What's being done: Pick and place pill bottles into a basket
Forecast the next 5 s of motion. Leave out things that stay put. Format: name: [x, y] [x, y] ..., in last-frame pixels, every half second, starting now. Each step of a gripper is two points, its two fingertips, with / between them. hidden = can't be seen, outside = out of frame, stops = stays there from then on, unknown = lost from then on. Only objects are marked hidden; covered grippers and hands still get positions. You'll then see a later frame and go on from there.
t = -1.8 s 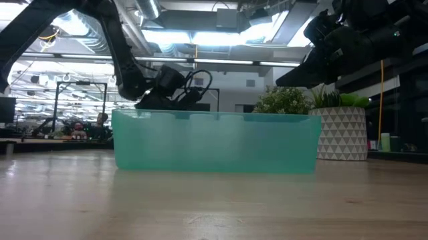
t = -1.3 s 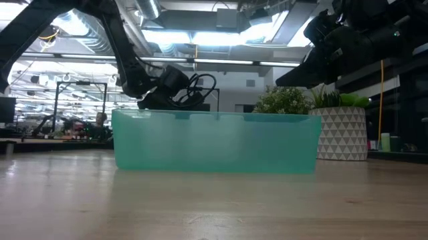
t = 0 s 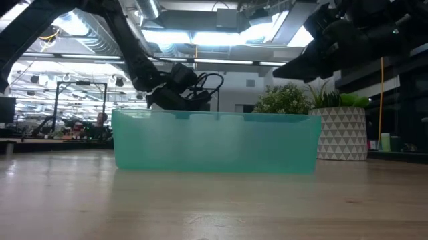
white pill bottle: hidden hidden hidden hidden hidden hidden hidden hidden hidden [204, 80] [209, 63]
robot's left gripper: [216, 137]/[221, 137] [218, 140]/[224, 140] [218, 141]/[223, 141] [220, 138]/[225, 138] [222, 141]/[228, 142] [223, 141]/[227, 142] [222, 143]/[225, 143] [214, 139]/[216, 139] [208, 116]/[209, 116] [208, 76]/[205, 74] [211, 73]/[207, 69]
robot's right gripper: [273, 72]/[272, 73] [272, 71]/[272, 71] [272, 71]/[272, 71] [272, 71]/[272, 71] [272, 70]/[271, 71] [272, 70]/[272, 71] [272, 71]/[272, 71] [274, 78]/[274, 79] [272, 86]/[272, 86] [271, 83]/[271, 84] [269, 77]/[269, 77]

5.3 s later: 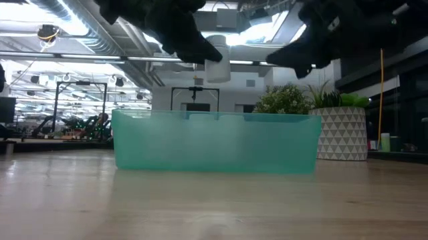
white pill bottle: [217, 59] [219, 65] [220, 69] [220, 70] [221, 69] [221, 69] [221, 68] [222, 64] [222, 66] [225, 68] [233, 68]
robot's left gripper: [220, 65]/[219, 60] [220, 74]/[218, 70] [223, 77]/[220, 74] [224, 74]/[222, 71] [224, 74]/[222, 71] [225, 72]/[223, 69] [227, 69]/[224, 65] [229, 64]/[225, 59] [229, 64]/[225, 59] [228, 67]/[224, 62] [217, 41]/[211, 32]
robot's right gripper: [266, 58]/[266, 59] [251, 51]/[251, 52] [244, 26]/[240, 37] [238, 34]/[233, 49] [218, 46]/[216, 57] [216, 49]/[214, 59] [217, 51]/[215, 60] [218, 52]/[216, 61] [220, 57]/[218, 62] [221, 56]/[219, 60] [231, 57]/[229, 61]

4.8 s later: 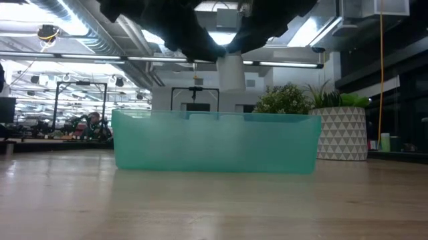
white pill bottle: [231, 69] [237, 66] [247, 54] [257, 71] [262, 96] [260, 118] [258, 134] [258, 139] stops
robot's left gripper: [228, 61]/[223, 55] [187, 19]/[182, 13] [154, 31]/[154, 31] [146, 33]/[145, 33] stops
robot's right gripper: [227, 52]/[225, 57] [234, 49]/[232, 53] [244, 37]/[242, 41] [253, 55]/[252, 59] [260, 83]/[261, 86] [255, 107]/[256, 108] [256, 119]/[257, 119] [256, 122]/[257, 121] [256, 122]/[258, 122] [255, 115]/[257, 115] [269, 67]/[267, 72]

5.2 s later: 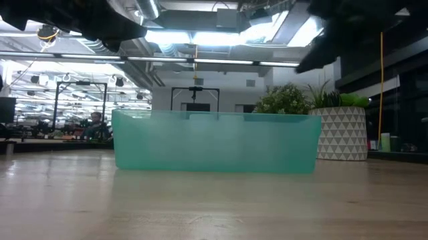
robot's right gripper: [297, 65]/[293, 70] [360, 52]/[359, 52] outside outside outside outside outside outside outside outside outside

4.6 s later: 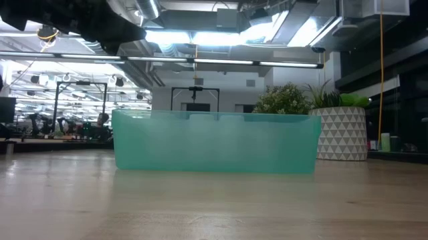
robot's left gripper: [145, 36]/[145, 35] [145, 38]/[145, 37] [145, 39]/[145, 38] [145, 40]/[145, 40] [144, 44]/[144, 44] stops

